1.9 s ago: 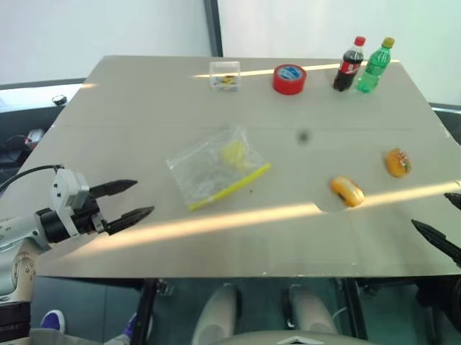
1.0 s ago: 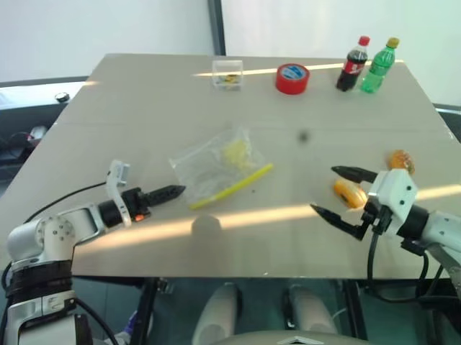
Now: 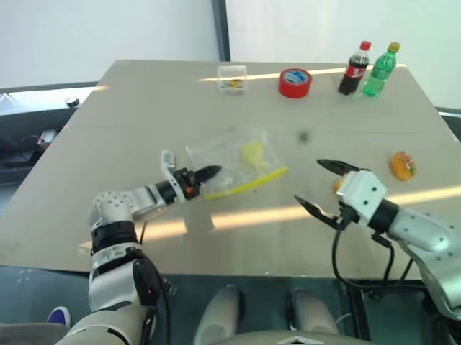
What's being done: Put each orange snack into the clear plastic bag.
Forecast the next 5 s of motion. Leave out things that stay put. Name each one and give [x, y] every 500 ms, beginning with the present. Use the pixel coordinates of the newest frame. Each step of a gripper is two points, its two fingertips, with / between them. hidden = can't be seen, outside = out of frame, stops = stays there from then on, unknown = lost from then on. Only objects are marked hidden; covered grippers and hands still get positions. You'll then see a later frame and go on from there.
clear zip bag with yellow seal: [236, 162] [241, 146] [238, 134] [249, 129] [259, 125] [261, 132] [259, 134] [258, 132] [256, 133] stops
long orange hot dog bun: [351, 193] [348, 190] [348, 190] [345, 189] [341, 189] [341, 189] [341, 189] [341, 189] [341, 189] [341, 189] hidden
round orange bun with toppings: [403, 166] [398, 162] [398, 162] [395, 160] stops
left gripper: [221, 167]/[217, 171] [232, 146]/[229, 149] [232, 134]/[230, 137] [228, 127]/[233, 133] [224, 120]/[236, 129] [236, 134]/[245, 148] [246, 146]/[255, 160] [250, 143]/[259, 155] [241, 139]/[246, 147] [233, 135]/[234, 138] [234, 136]/[235, 139]
right gripper: [317, 161]/[295, 196] [282, 148]/[269, 178] [277, 137]/[272, 160] [283, 127]/[280, 140] [290, 117]/[288, 121] [283, 116]/[282, 119] [282, 116]/[280, 119] [278, 115]/[277, 118] [278, 122]/[277, 125] [279, 129]/[277, 132] [263, 131]/[262, 134]

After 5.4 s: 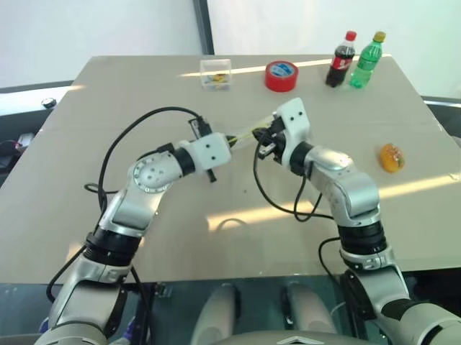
clear zip bag with yellow seal: [254, 134] [248, 140] [247, 141] [246, 137] [243, 133] [243, 132] [245, 131] [248, 132] [252, 137] [248, 143] [245, 148]
long orange hot dog bun: hidden [341, 189] [341, 189] hidden [341, 189] [344, 184] [312, 162] [279, 142] [279, 142] [277, 151] [271, 151]
left gripper: [236, 137]/[237, 139] [239, 142]/[240, 146] [239, 145]/[239, 148] [231, 143]/[232, 146] [226, 142]/[227, 145] [226, 141]/[227, 144] [229, 141]/[231, 143] [233, 143]/[234, 146] [236, 150]/[237, 154] [239, 156]/[239, 160] [242, 160]/[241, 165]
right gripper: [254, 130]/[253, 133] [264, 136]/[263, 139] [268, 139]/[266, 143] [282, 126]/[271, 149] [326, 156]/[309, 177] [353, 181]/[337, 191] [322, 159]/[309, 169] [290, 138]/[277, 150] [290, 139]/[277, 152] [286, 146]/[276, 159] [280, 148]/[271, 160]

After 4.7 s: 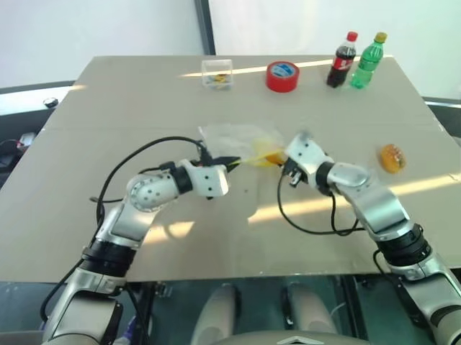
clear zip bag with yellow seal: [244, 146] [246, 149] [248, 147] [246, 143] [246, 142] [246, 141] [246, 140] [245, 144] [243, 150] [248, 144] [256, 136]
long orange hot dog bun: [275, 156] [269, 147] [264, 152] [260, 150] [261, 149] [262, 149] [263, 146] [265, 143] [264, 144] [264, 142] [264, 140]
round orange bun with toppings: [393, 158] [393, 158] [393, 158] [393, 158] [350, 156] [307, 153] [275, 152] [267, 156] [261, 156] [268, 150] [278, 143]
left gripper: [241, 157]/[241, 162] [243, 162]/[242, 167] [232, 152]/[233, 155] [225, 143]/[227, 147] [227, 141]/[229, 145] [229, 140]/[230, 143] [234, 141]/[235, 144] [242, 151]/[242, 155] [236, 157]/[236, 161] [231, 140]/[233, 144] [229, 122]/[231, 125]
right gripper: [284, 150]/[275, 163] [277, 146]/[269, 157] [290, 139]/[272, 157] [398, 147]/[382, 161] [357, 147]/[340, 161] [315, 148]/[299, 160] [284, 148]/[269, 160] [275, 148]/[262, 161] [272, 145]/[259, 165] [286, 132]/[276, 148] [297, 115]/[291, 125]

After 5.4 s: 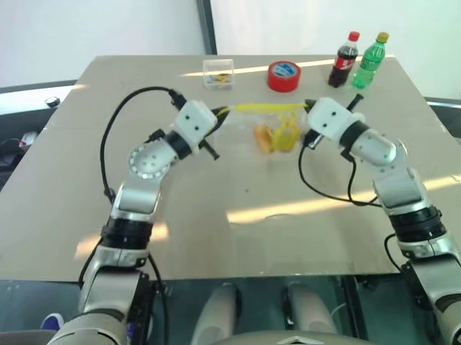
clear zip bag with yellow seal: [263, 129] [270, 135] [266, 142] [262, 149] [259, 149] [259, 149] [259, 149] [261, 149] [256, 148] [254, 147] [251, 148]
long orange hot dog bun: [264, 138] [268, 136] [265, 141] [262, 146] [260, 146] [260, 147] [260, 147] [262, 147] [255, 148] [253, 148] [251, 149]
round orange bun with toppings: [286, 137] [287, 137] [285, 141] [282, 145] [279, 146] [279, 146] [280, 146] [282, 145] [274, 149] stops
left gripper: [228, 107]/[230, 111] [234, 124]/[235, 128] [235, 137]/[236, 142] [237, 149]/[237, 155] [238, 150]/[238, 155] [238, 151]/[238, 156] [239, 151]/[239, 155] [243, 150]/[242, 156] [231, 139]/[231, 144] [229, 138]/[230, 143] [230, 142]/[230, 147]
right gripper: [305, 101]/[304, 106] [309, 125]/[308, 131] [280, 138]/[278, 150] [249, 149]/[245, 169] [242, 148]/[240, 162] [241, 149]/[240, 160] [246, 152]/[246, 157] [270, 151]/[270, 156] [314, 144]/[314, 148] [298, 139]/[290, 161] [253, 136]/[251, 160]

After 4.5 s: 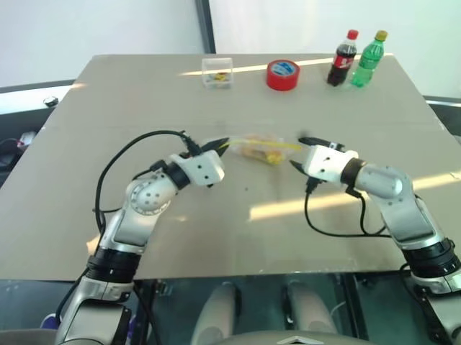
clear zip bag with yellow seal: [254, 147] [251, 148] [249, 149] [248, 149] [247, 149] [247, 149] [248, 150] [251, 149] [259, 138] [270, 113] [271, 138]
long orange hot dog bun: [253, 148] [251, 149] [251, 149] [251, 149] [251, 149] [251, 149] [251, 150] [252, 149] [256, 142] [271, 125] [273, 138]
round orange bun with toppings: [272, 149] [271, 149] [271, 149] [271, 149] [271, 149] [271, 149] [271, 149] [271, 148] [278, 140] [296, 123] [298, 138]
left gripper: [229, 138]/[230, 143] [230, 142]/[230, 147] [231, 144]/[231, 149] [232, 144]/[232, 149] [232, 144]/[232, 149] [233, 144]/[233, 149] [233, 143]/[233, 149] [233, 142]/[233, 148] [231, 128]/[231, 133] [227, 91]/[230, 97] [215, 131]/[226, 149]
right gripper: [298, 139]/[290, 161] [253, 136]/[251, 160] [246, 144]/[246, 150] [245, 144]/[245, 150] [244, 144]/[244, 150] [245, 144]/[245, 150] [260, 146]/[260, 152] [282, 145]/[282, 150] [306, 122]/[305, 127] [326, 76]/[321, 84] [346, 124]/[331, 143]

